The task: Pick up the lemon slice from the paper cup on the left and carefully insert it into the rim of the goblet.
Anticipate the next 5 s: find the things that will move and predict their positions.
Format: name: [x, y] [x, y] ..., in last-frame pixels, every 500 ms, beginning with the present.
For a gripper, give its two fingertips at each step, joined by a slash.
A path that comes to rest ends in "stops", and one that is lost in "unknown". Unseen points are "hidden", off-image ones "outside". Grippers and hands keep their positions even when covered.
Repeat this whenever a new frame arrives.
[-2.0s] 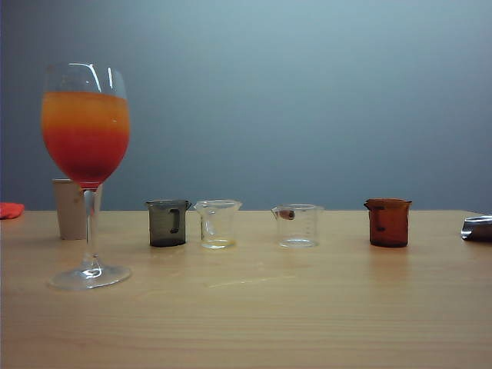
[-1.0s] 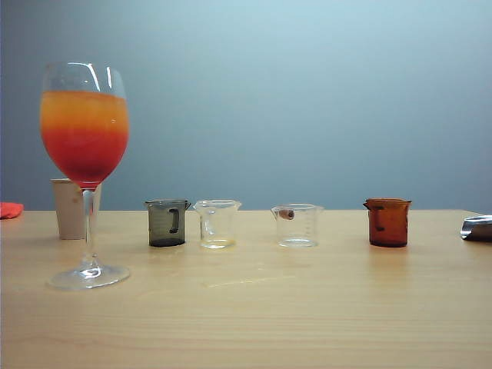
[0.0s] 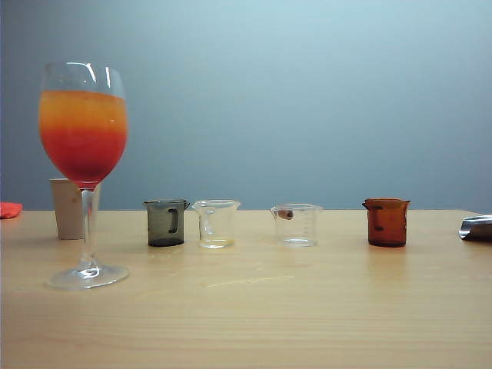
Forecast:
robot's left gripper: outside [31, 62]/[32, 61] [50, 98]/[52, 98] [72, 138]/[96, 131] [66, 133]/[91, 127] [59, 151]/[83, 147] [65, 164]/[89, 160] [68, 172]/[91, 168] [74, 177]/[89, 173] [78, 175]/[80, 175] [77, 174]/[79, 174]

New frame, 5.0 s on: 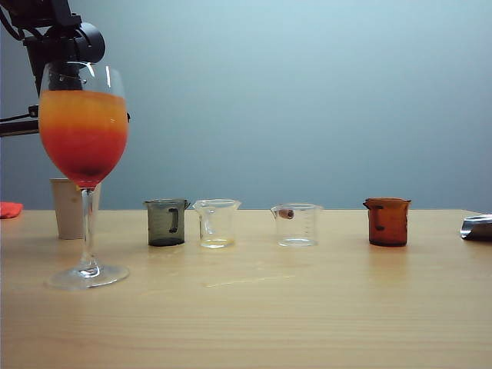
yellow lemon slice: hidden hidden [98, 71] [107, 24] [132, 3] [126, 0] [90, 1] [56, 10] [45, 49] [51, 63] [63, 70]
robot's left gripper: [77, 174]/[79, 174] [80, 138]/[82, 138] [102, 80]/[104, 80] [109, 19]/[110, 17] outside outside outside [74, 9]/[74, 7] [62, 48]/[62, 46] [69, 62]/[69, 61] [79, 70]/[79, 69]

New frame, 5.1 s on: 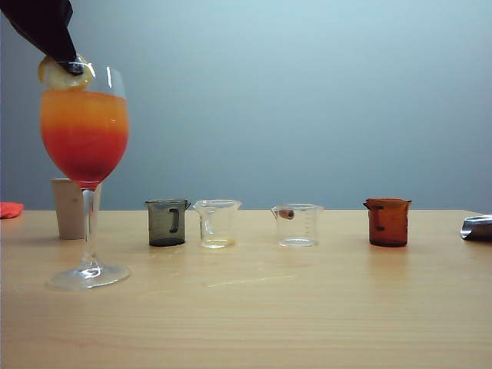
yellow lemon slice: [65, 72] [70, 75] [71, 75] [73, 73] stops
robot's left gripper: [81, 74]/[80, 73] [85, 78]/[85, 78] [85, 81]/[84, 79] [87, 81]/[85, 76] [87, 80]/[84, 74] [95, 63]/[93, 56] [104, 5]/[104, 4] outside outside outside outside

